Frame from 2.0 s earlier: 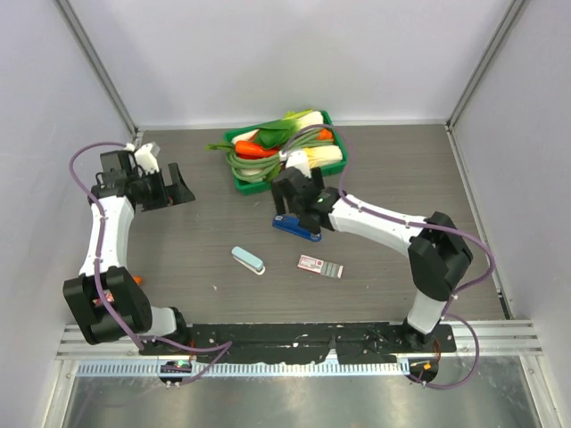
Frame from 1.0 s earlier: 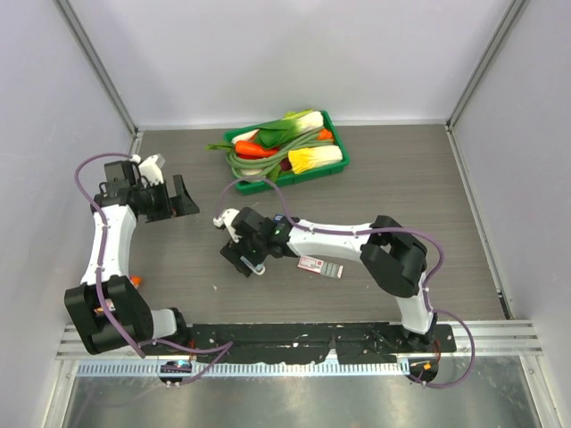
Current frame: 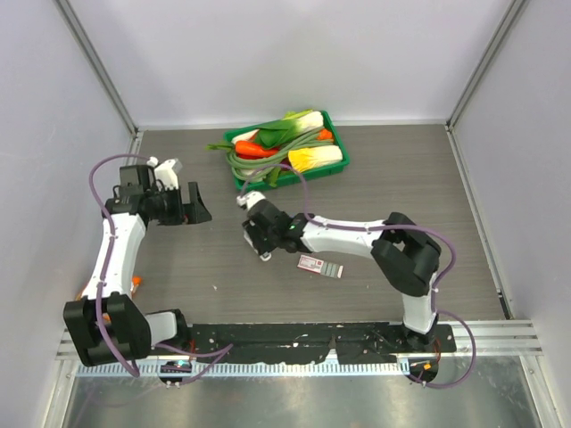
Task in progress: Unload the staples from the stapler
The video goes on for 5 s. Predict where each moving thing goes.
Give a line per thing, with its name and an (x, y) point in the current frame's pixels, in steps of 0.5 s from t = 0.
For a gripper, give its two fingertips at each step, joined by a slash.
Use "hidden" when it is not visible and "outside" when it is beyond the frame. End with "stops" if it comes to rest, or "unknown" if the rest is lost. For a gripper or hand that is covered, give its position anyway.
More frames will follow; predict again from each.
light blue stapler: (257, 245) (247, 220) (250, 226) (250, 227) (251, 230) (247, 219) (237, 215) (222, 246) (217, 247) stops
small staple piece: hidden hidden hidden hidden (246, 260) (241, 252) (237, 245) hidden hidden hidden (237, 245)
robot's left gripper: (185, 218)/(211, 216) (215, 232)/(234, 239) (224, 236)/(234, 244) (229, 240)/(240, 254) (234, 244)/(235, 246) (233, 237)/(236, 241) (213, 199)/(232, 214) (172, 199)/(192, 197) (171, 204)/(194, 200) (200, 203)/(226, 207) (234, 215)/(258, 227)
robot's right gripper: (255, 246)/(264, 240) (251, 226)/(261, 223) (254, 232)/(263, 230) (251, 232)/(260, 230) (252, 237)/(261, 236) (259, 238)/(268, 236) (234, 212)/(243, 210) (222, 254)/(230, 248) (211, 253)/(226, 242) (234, 244)/(256, 230) (289, 226)/(312, 212)

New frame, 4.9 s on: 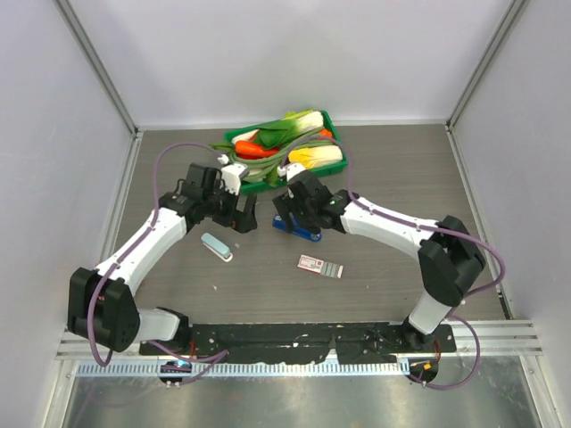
dark blue and black stapler: (297, 227) (297, 227) (297, 223) (295, 230) (281, 238) (277, 243) (278, 243) (284, 240) (278, 226) (274, 218) (273, 218)
robot's left gripper: (232, 214)/(256, 225) (240, 232)/(262, 249) (240, 230)/(263, 246) (248, 234)/(269, 250) (253, 235)/(272, 250) (239, 222)/(260, 235) (230, 223)/(253, 234) (234, 228)/(255, 240) (243, 233)/(261, 247) (254, 238)/(269, 254) (260, 240)/(270, 251)
robot's right gripper: (287, 221)/(311, 208) (296, 233)/(316, 220) (303, 231)/(311, 225) (294, 231)/(304, 229) (279, 242)/(288, 240) (269, 246)/(283, 241) (275, 245)/(284, 241) (283, 240)/(293, 238) (277, 227)/(286, 227) (272, 223)/(281, 224) (270, 227)/(278, 228)

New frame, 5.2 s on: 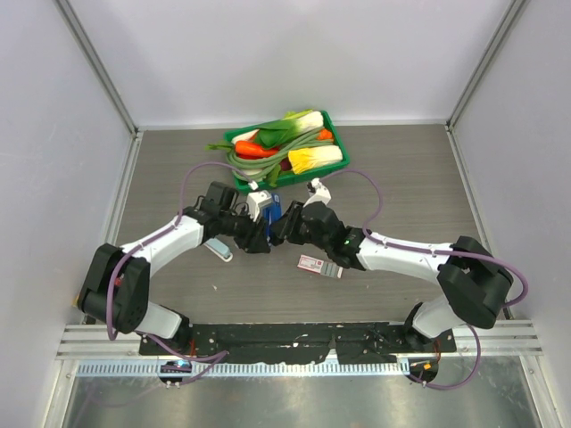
dark blue and black stapler: (273, 218) (276, 220) (282, 232) (286, 237) (284, 227) (281, 220) (280, 220) (281, 228) (285, 240) (290, 240) (282, 223)
robot's left gripper: (264, 242)/(269, 249) (256, 235)/(260, 240) (253, 222)/(257, 228) (253, 223)/(268, 244) (259, 240)/(270, 257) (261, 237)/(270, 252) (259, 239)/(264, 246) (250, 237)/(253, 242) (251, 223)/(253, 227) (254, 225)/(256, 229) (263, 207)/(273, 223)
robot's right gripper: (271, 227)/(279, 229) (278, 230)/(287, 231) (291, 244)/(300, 244) (294, 242)/(303, 242) (291, 230)/(300, 231) (287, 226)/(295, 227) (287, 227)/(295, 229) (288, 243)/(296, 243) (299, 259)/(307, 257) (303, 265)/(311, 263) (286, 224)/(295, 222)

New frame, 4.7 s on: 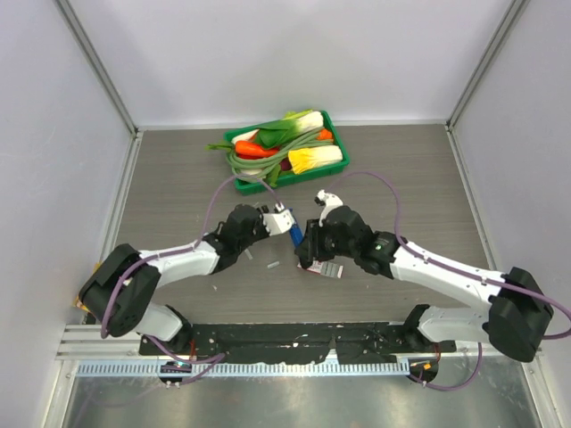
dark blue and black stapler: (291, 233) (273, 213) (263, 224) (257, 229) stops
staple strip: (248, 254) (248, 254) (248, 254) (248, 254) (248, 254) hidden hidden hidden hidden (265, 224) (273, 223)
robot's left gripper: (256, 214)/(261, 223) (245, 207)/(260, 221) (223, 208)/(239, 219) (226, 219)/(241, 230) (226, 220)/(241, 229) (226, 220)/(241, 228) (225, 220)/(241, 228) (225, 219)/(240, 228) (222, 219)/(239, 227) (226, 194)/(243, 205) (243, 193)/(250, 214)
robot's right gripper: (296, 252)/(305, 250) (275, 210)/(284, 207) (264, 225)/(272, 220) (254, 226)/(261, 220) (257, 225)/(272, 213) (244, 259)/(258, 247) (245, 264)/(258, 254) (246, 261)/(253, 255) (251, 258)/(254, 256) (269, 229)/(273, 227) (279, 224)/(281, 224)

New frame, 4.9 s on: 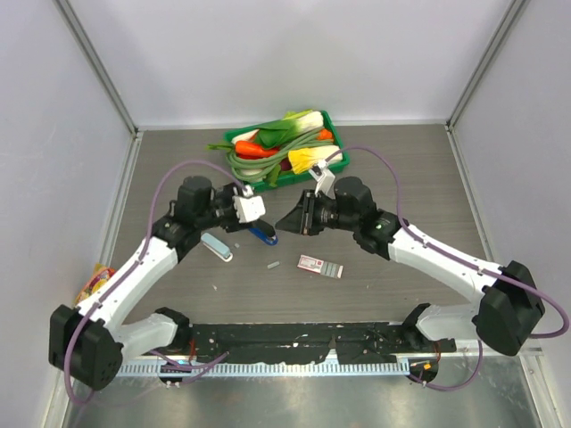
staple strip: (273, 223) (271, 219) (268, 217) (266, 217) (265, 217) (264, 216) (266, 218) (287, 236) hidden hidden hidden
robot's left gripper: (244, 191)/(251, 213) (247, 190)/(253, 206) (259, 208)/(261, 218) (263, 209)/(265, 218) (264, 207)/(266, 214) (265, 206)/(266, 209) (262, 204)/(263, 209) (259, 211)/(259, 211) (244, 231)/(244, 232) (243, 220)/(251, 234) (242, 215)/(255, 234)
robot's right gripper: (278, 225)/(280, 225) (278, 222)/(280, 222) (275, 219)/(276, 220) (272, 220)/(273, 222) (269, 219)/(270, 221) (267, 217)/(268, 218) (268, 214)/(273, 219) (296, 193)/(308, 193) (291, 229)/(307, 223) (294, 247)/(310, 239) (293, 245)/(305, 239)

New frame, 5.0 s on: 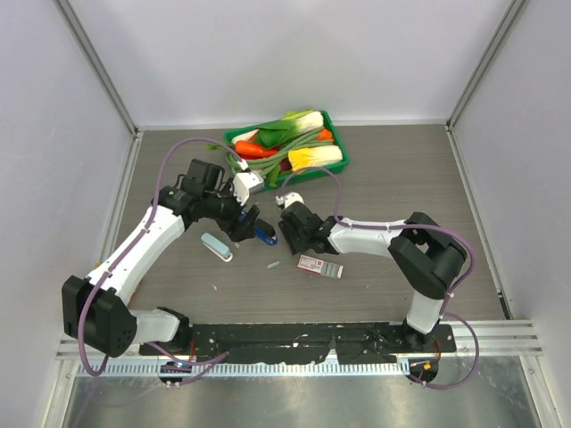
staple strip: hidden hidden hidden (277, 218) (275, 216) (272, 216) (269, 218) (268, 218) (264, 215) hidden hidden
robot's left gripper: (241, 215)/(255, 234) (242, 211)/(257, 230) (254, 178)/(263, 204) (257, 199)/(259, 221) (263, 200)/(266, 213) (268, 203)/(270, 213) (269, 205)/(270, 211) (269, 208)/(269, 211) (262, 212)/(262, 216) (258, 211)/(258, 216) (261, 246)/(260, 251)
robot's right gripper: (293, 245)/(304, 239) (295, 245)/(298, 243) (297, 216)/(300, 216) (278, 218)/(280, 219) (275, 216)/(276, 217) (273, 216)/(274, 218) (268, 217)/(269, 219) (267, 217)/(268, 219) (275, 199)/(284, 202) (300, 201)/(314, 198) (281, 238)/(288, 222)

